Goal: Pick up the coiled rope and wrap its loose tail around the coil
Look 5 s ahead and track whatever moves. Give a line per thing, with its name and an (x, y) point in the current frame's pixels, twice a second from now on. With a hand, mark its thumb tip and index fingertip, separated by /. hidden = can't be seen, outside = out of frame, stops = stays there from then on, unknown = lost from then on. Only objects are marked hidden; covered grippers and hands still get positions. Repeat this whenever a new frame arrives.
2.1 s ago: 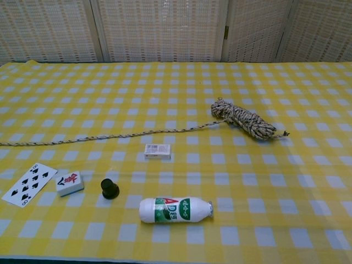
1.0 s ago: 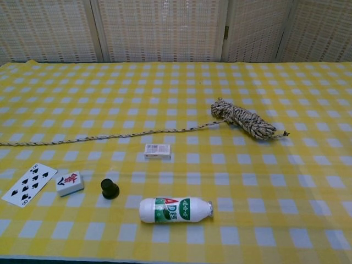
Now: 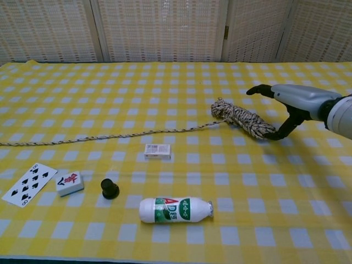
coiled speckled rope: (238, 119) (237, 119) (237, 119) (237, 119) (237, 120) (239, 117) (238, 103) (235, 102) (236, 104) (239, 107) (237, 106)
left robot hand: outside outside outside outside outside outside (2, 113)/(14, 95) (13, 135)/(20, 123) (24, 144)/(29, 136) (30, 146)/(32, 141) (32, 138)/(33, 135)
right robot hand: (265, 135)/(247, 94) (268, 122)/(257, 85) (261, 122)/(249, 91) (249, 127)/(236, 105) (246, 126)/(240, 112) (246, 122)/(242, 108) (244, 108)/(239, 93) (242, 108)/(238, 92) (243, 111)/(238, 95) (245, 113)/(241, 98) (243, 112)/(239, 96)

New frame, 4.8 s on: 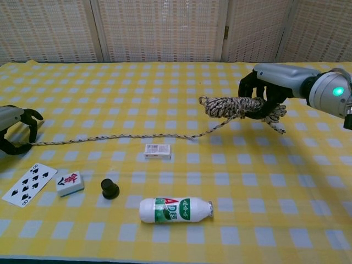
coiled speckled rope: (239, 109) (233, 101) (199, 111) (177, 118) (170, 104) (194, 61) (228, 26) (243, 14) (250, 9) (235, 34) (191, 94)
left robot hand: (31, 145)/(32, 142) (34, 128)/(35, 124) (72, 57)/(74, 53) (131, 48)/(133, 44) (163, 76)/(166, 72) (138, 85)/(141, 81) (92, 96)/(94, 92) (75, 102)/(77, 98) (72, 104)/(73, 101) (78, 97)/(80, 93) (107, 57)/(109, 53)
right robot hand: (245, 114)/(241, 100) (240, 107)/(236, 90) (210, 120)/(202, 99) (186, 129)/(183, 107) (174, 114)/(176, 91) (197, 67)/(201, 45) (225, 24)/(237, 7) (241, 11)/(252, 0) (249, 6)/(258, 0) (230, 35)/(242, 8) (205, 108)/(200, 74)

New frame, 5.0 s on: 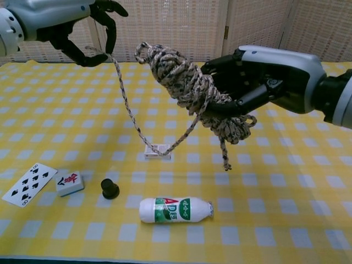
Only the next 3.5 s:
coiled speckled rope: (191, 94) (164, 126) (154, 114) (189, 57) (212, 33) (226, 23) (233, 37) (245, 47)
left robot hand: (107, 57)/(109, 53) (149, 48)/(151, 43) (166, 56)/(168, 51) (144, 64)/(146, 59) (120, 71)/(122, 67) (103, 81)/(109, 74) (60, 89)/(75, 67) outside
right robot hand: (205, 108)/(200, 74) (172, 140)/(170, 110) (155, 124)/(162, 103) (183, 61)/(196, 53) (205, 31)/(220, 23) (220, 20)/(234, 8) (230, 40)/(241, 20) (243, 53)/(252, 29)

